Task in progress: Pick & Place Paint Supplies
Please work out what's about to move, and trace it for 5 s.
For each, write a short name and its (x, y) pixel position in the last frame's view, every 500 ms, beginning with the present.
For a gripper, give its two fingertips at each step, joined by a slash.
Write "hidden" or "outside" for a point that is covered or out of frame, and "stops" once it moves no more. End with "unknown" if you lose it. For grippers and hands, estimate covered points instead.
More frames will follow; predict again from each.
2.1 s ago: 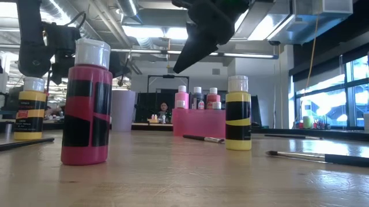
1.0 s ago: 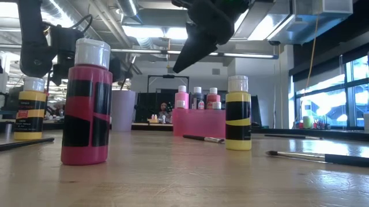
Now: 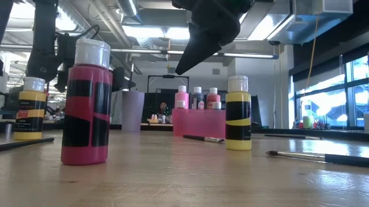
robot's left gripper: (135, 84)/(136, 84) (135, 84)/(136, 84) (135, 74)/(138, 72) (132, 27)/(130, 21) (124, 20)/(119, 12) (88, 28)/(76, 17) (53, 62)/(38, 49) (52, 69)/(33, 63) (43, 83)/(23, 77) (45, 92)/(25, 87) (42, 99)/(22, 96)
robot's right gripper: (177, 72)/(179, 71) (177, 72)/(179, 71) (177, 72)/(179, 71) (196, 54)/(200, 52) (211, 33)/(216, 30) stops

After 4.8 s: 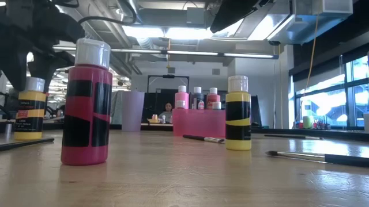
golden yellow paint bottle: (31, 110) (31, 110) (32, 110) (79, 76) (126, 43) (150, 66) (175, 89) (184, 101) (183, 106) stops
robot's left gripper: (43, 97)/(23, 93) (40, 102)/(23, 99) (41, 101)/(25, 98) (82, 54)/(74, 49) (127, 39)/(121, 35) (171, 54)/(167, 51) (186, 82)/(184, 81) (183, 102)/(181, 102) stops
robot's right gripper: (212, 31)/(218, 29) (212, 31)/(217, 29) (212, 31)/(217, 29) (213, 24)/(219, 22) (219, 4)/(226, 1) outside outside outside outside outside outside

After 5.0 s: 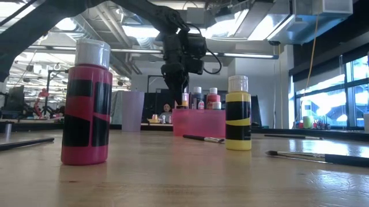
golden yellow paint bottle: (182, 108) (182, 111) (181, 115) stops
robot's left gripper: (181, 105)/(180, 104) (178, 110)/(177, 110) (180, 110)/(179, 110) (180, 110)/(179, 110) (181, 109)/(180, 108) (181, 102)/(180, 100) (179, 87)/(177, 83) (172, 70)/(163, 58) (210, 64)/(204, 58) (215, 100)/(202, 102) (222, 109)/(209, 111)
robot's right gripper: outside outside outside outside outside (240, 2)/outside (242, 4)/(248, 1) outside outside outside outside

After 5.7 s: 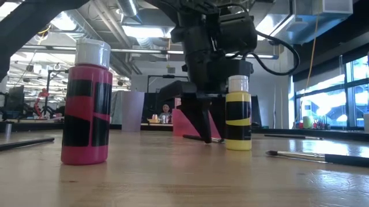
black paintbrush with silver ferrule: (204, 139) (204, 139) (203, 139) (203, 139) (200, 139) (195, 139) (193, 102) hidden hidden hidden (127, 5)
robot's left gripper: (224, 138)/(209, 142) (219, 144)/(205, 146) (217, 146)/(206, 147) (215, 146)/(208, 147) (214, 146)/(211, 147) (214, 147)/(214, 147) (212, 105)/(212, 105) (210, 18)/(210, 18) outside outside outside

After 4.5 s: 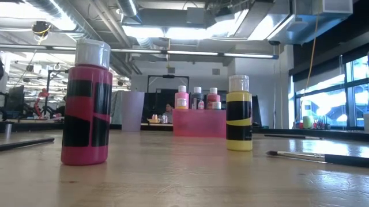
black paintbrush with silver ferrule: hidden (127, 5) (127, 36) (128, 51) (129, 62) (130, 73) (131, 81) (130, 87) (130, 92) (129, 97) hidden
robot's left gripper: outside outside (126, 14)/(126, 14) (121, 29)/(121, 29) (126, 42)/(126, 42) (130, 56)/(130, 56) (132, 64)/(132, 64) (132, 70)/(132, 70) (131, 75)/(132, 75) (131, 81)/(131, 81) (131, 84)/(132, 83)
robot's right gripper: outside outside outside (244, 4)/(252, 2) (242, 8)/(251, 6) stops

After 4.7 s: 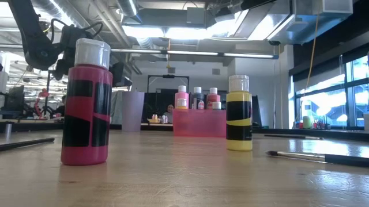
robot's left gripper: (131, 83)/(132, 83) (131, 85)/(132, 84) (133, 79)/(135, 79) (137, 61)/(140, 58) (141, 63)/(143, 58) (141, 67)/(143, 62) stops
robot's right gripper: (242, 8)/(251, 6) (242, 8)/(251, 6) (242, 8)/(251, 6) (244, 17)/(252, 16) (252, 31)/(257, 29) outside/(315, 11) outside outside outside outside outside

